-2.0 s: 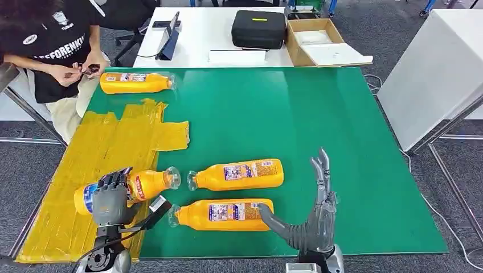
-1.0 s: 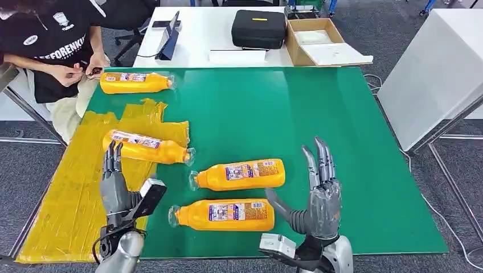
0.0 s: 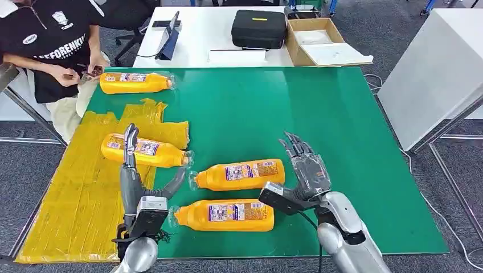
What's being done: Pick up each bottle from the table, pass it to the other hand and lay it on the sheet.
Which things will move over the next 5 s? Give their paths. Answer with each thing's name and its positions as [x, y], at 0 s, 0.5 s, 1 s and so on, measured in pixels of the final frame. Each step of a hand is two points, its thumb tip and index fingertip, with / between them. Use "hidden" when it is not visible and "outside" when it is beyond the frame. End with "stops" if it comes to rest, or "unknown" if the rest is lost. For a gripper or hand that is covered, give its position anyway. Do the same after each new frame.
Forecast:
orange juice bottle: [145, 151] [145, 151] [145, 151] [145, 151] [142, 145] [138, 136] [129, 109] [131, 93] stops
orange juice bottle: [239, 175] [239, 175] [239, 175] [239, 175] [239, 173] [237, 170] [236, 169] [236, 170] [237, 167] [245, 152] [255, 135]
left robot hand: [183, 167]/[137, 128] [190, 164]/[147, 124] [195, 164]/[153, 123] [196, 164]/[155, 123] [197, 165]/[157, 123] [198, 166]/[159, 124] [198, 166]/[159, 125] [198, 166]/[160, 125] [197, 165]/[157, 127] [196, 169]/[156, 130] [199, 170]/[164, 131]
right robot hand: [269, 186]/[280, 140] [265, 191]/[277, 148] [257, 190]/[268, 148] [247, 188]/[258, 144] [241, 185]/[253, 142] [238, 183]/[253, 143] [236, 182]/[251, 148] [237, 183]/[252, 153] [239, 181]/[255, 152] [250, 172]/[267, 144] [264, 163]/[280, 130]
human hand on the left: [76, 73]/[79, 78] [71, 70]/[75, 73] [70, 68]/[77, 73] [69, 74]/[74, 79] [72, 75]/[76, 79] [77, 71]/[82, 75] [81, 68]/[86, 72] [80, 71]/[84, 76] [73, 78]/[78, 82] [67, 74]/[72, 78] [65, 71]/[71, 75]
human hand on the right: [89, 71]/[94, 76] [81, 65]/[84, 73] [78, 65]/[83, 74] [76, 60]/[80, 68] [88, 78]/[89, 87] [110, 112]/[106, 124] [117, 102]/[111, 114] [112, 78]/[108, 90] [63, 60]/[66, 67] [70, 68]/[77, 76] [72, 67]/[76, 75]

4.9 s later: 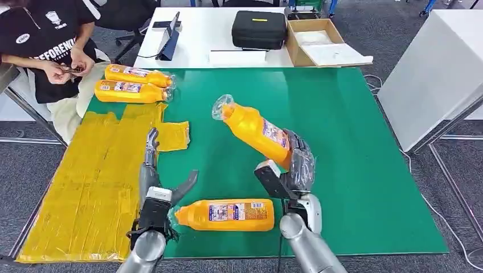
orange juice bottle: [260, 135] [238, 137] [216, 142] [186, 140] [168, 140] [163, 141] [160, 141] [144, 139] [105, 137] [65, 135] [97, 155]
left robot hand: [196, 170]/[157, 131] [211, 170]/[192, 130] [216, 167]/[193, 131] [214, 155]/[193, 113] [201, 152]/[178, 112] [197, 152]/[176, 121] [194, 150]/[175, 124] [176, 148]/[156, 121] [131, 148]/[105, 120] [85, 148]/[55, 118] [111, 168]/[97, 139]
right robot hand: [269, 164]/[285, 130] [243, 161]/[261, 130] [227, 167]/[242, 134] [202, 169]/[212, 131] [192, 167]/[198, 133] [188, 170]/[193, 134] [187, 171]/[191, 132] [196, 177]/[204, 136] [219, 195]/[236, 151] [242, 212]/[267, 166] [252, 221]/[281, 174]
human hand on the right: [72, 67]/[76, 75] [72, 66]/[75, 74] [72, 65]/[74, 73] [64, 55]/[69, 63] [63, 56]/[65, 63] [62, 56]/[64, 63] [62, 56]/[64, 63] [63, 57]/[65, 64] stops

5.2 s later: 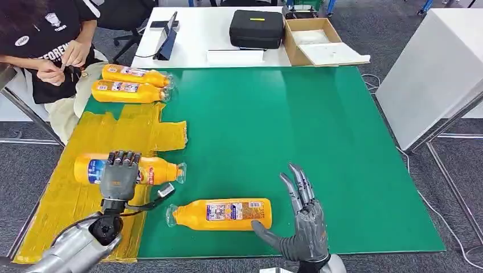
orange juice bottle: [128, 170] [140, 180] [146, 168] [151, 155] [157, 143] [155, 151] stops
orange juice bottle: [222, 214] [223, 221] [223, 219] [223, 218] [223, 216] [223, 216] [223, 216] [223, 216] [218, 213] [210, 209] [206, 207]
left robot hand: [140, 181]/[138, 153] [148, 193]/[149, 164] [153, 179]/[147, 147] [157, 165]/[145, 130] [162, 152]/[143, 114] [168, 152]/[134, 115] [174, 158]/[141, 121] [177, 159]/[143, 123] [181, 158]/[149, 123] stops
right robot hand: [254, 222]/[281, 175] [251, 223]/[275, 175] [249, 222]/[267, 173] [246, 221]/[259, 170] [244, 220]/[251, 168] [241, 231]/[245, 180] [246, 234]/[251, 188] [248, 235]/[253, 189] [236, 229]/[241, 186] [224, 225]/[229, 181] [216, 225]/[217, 180]
human hand on the left: [60, 70]/[64, 75] [60, 70]/[65, 75] [61, 70]/[66, 75] [62, 70]/[67, 75] [63, 70]/[69, 75] [64, 69]/[70, 75] [66, 69]/[73, 74] [66, 68]/[73, 73] [66, 67]/[74, 72] [67, 68]/[75, 72] [69, 71]/[76, 76]

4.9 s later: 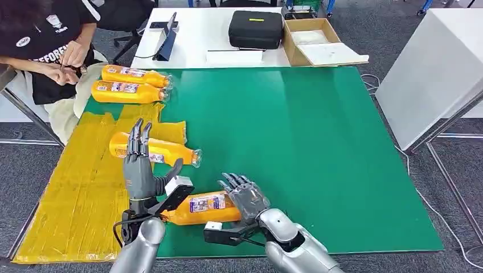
orange juice bottle: [207, 208] [204, 204] [205, 209] [203, 206] [200, 200] [201, 199] [203, 199] stops
left robot hand: [180, 158]/[150, 123] [174, 159]/[142, 124] [181, 155]/[149, 120] [184, 153]/[152, 117] [186, 149]/[154, 113] [184, 151]/[152, 115] [182, 155]/[149, 119] [182, 157]/[147, 121] [181, 156]/[146, 121] stops
right robot hand: [216, 226]/[220, 182] [214, 219]/[208, 174] [204, 227]/[208, 184] [201, 216]/[209, 177] [199, 210]/[207, 179] [205, 205]/[216, 170] [214, 200]/[229, 157] [211, 192]/[232, 145] [192, 211]/[202, 159] [183, 209]/[195, 160] [186, 211]/[199, 166]
human hand on the left: [69, 70]/[76, 75] [71, 73]/[77, 81] [68, 72]/[73, 81] [60, 64]/[66, 71] [59, 62]/[66, 68] [59, 62]/[67, 68] [59, 62]/[67, 68] [60, 63]/[68, 69] [62, 64]/[69, 71] [64, 65]/[71, 70] [91, 93]/[92, 106]
human hand on the right: [63, 59]/[65, 66] [70, 66]/[73, 75] [68, 62]/[72, 72] [57, 52]/[60, 60] [52, 50]/[56, 57] [52, 50]/[55, 57] [52, 50]/[56, 57] [53, 51]/[56, 57] [56, 52]/[58, 60] [60, 51]/[64, 58] [68, 51]/[73, 59]

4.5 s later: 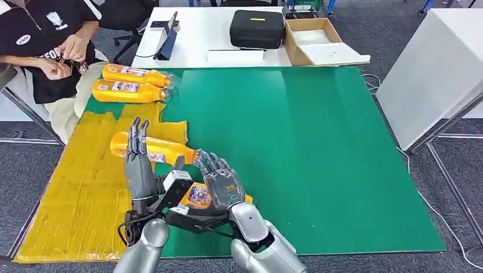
orange juice bottle: [153, 149] [154, 149] [154, 149] [141, 135] [127, 116] [121, 109] stops
orange juice bottle: [205, 199] [205, 199] [205, 198] [205, 198] [205, 198] [206, 197] [209, 191] [214, 176] [222, 146] [232, 143] [228, 147]
left robot hand: [182, 156]/[147, 120] [184, 154]/[149, 118] [186, 152]/[151, 116] [187, 151]/[151, 115] [185, 150]/[149, 115] [181, 150]/[146, 116] [178, 152]/[142, 117] [177, 153]/[139, 120] [180, 152]/[141, 121] [197, 153]/[165, 123] [203, 159]/[176, 129]
right robot hand: [183, 209]/[195, 160] [186, 211]/[199, 166] [188, 213]/[203, 172] [189, 213]/[204, 174] [191, 213]/[204, 180] [192, 212]/[203, 181] [195, 207]/[207, 176] [203, 191]/[218, 163] [217, 165]/[236, 137] [227, 161]/[247, 136] [225, 166]/[244, 138]
human hand on the left: [64, 65]/[71, 70] [91, 93]/[92, 106] [118, 120]/[114, 142] [110, 117]/[109, 141] [81, 100]/[80, 116] [60, 72]/[62, 78] [58, 55]/[61, 61] [55, 52]/[59, 59] [52, 46]/[57, 52] [48, 42]/[57, 43] [48, 38]/[55, 41]
human hand on the right: [60, 51]/[64, 58] [68, 51]/[73, 59] [75, 51]/[82, 61] [79, 53]/[85, 63] [76, 54]/[82, 64] [72, 52]/[78, 61] [69, 48]/[74, 56] [71, 45]/[76, 54] [72, 39]/[77, 48] [60, 36]/[66, 42] [56, 34]/[63, 39]

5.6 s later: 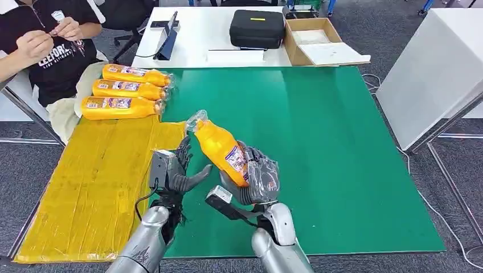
orange juice bottle: [224, 152] [223, 152] [226, 146] [230, 144] [232, 145] [233, 146] [235, 147] [230, 148] [224, 149] [212, 150] [202, 150]
left robot hand: [211, 165]/[189, 136] [208, 164]/[188, 136] [195, 149]/[174, 123] [192, 142]/[172, 115] [195, 152]/[181, 123] [198, 163]/[190, 130] [201, 173]/[198, 137] [208, 171]/[200, 136] [216, 169]/[202, 135] [218, 165]/[206, 128] [219, 161]/[211, 122]
right robot hand: [222, 172]/[240, 142] [220, 172]/[239, 142] [223, 166]/[242, 135] [229, 164]/[248, 133] [230, 165]/[249, 135] [231, 166]/[251, 136] [232, 167]/[253, 137] [228, 169]/[247, 138] [223, 171]/[241, 139] [213, 176]/[229, 140] [205, 180]/[218, 140]
human hand on the left: [47, 33]/[53, 38] [50, 35]/[57, 41] [54, 43]/[60, 48] [57, 48]/[63, 52] [58, 51]/[64, 55] [59, 54]/[65, 58] [60, 57]/[66, 60] [61, 57]/[66, 61] [62, 58]/[67, 62] [65, 63]/[70, 67] [68, 69]/[73, 72]
human hand on the right: [52, 32]/[59, 35] [57, 36]/[63, 39] [63, 40]/[66, 44] [65, 44]/[69, 48] [65, 45]/[69, 50] [64, 47]/[69, 52] [64, 48]/[69, 54] [65, 49]/[69, 55] [66, 50]/[69, 56] [68, 54]/[72, 61] [71, 58]/[74, 66]

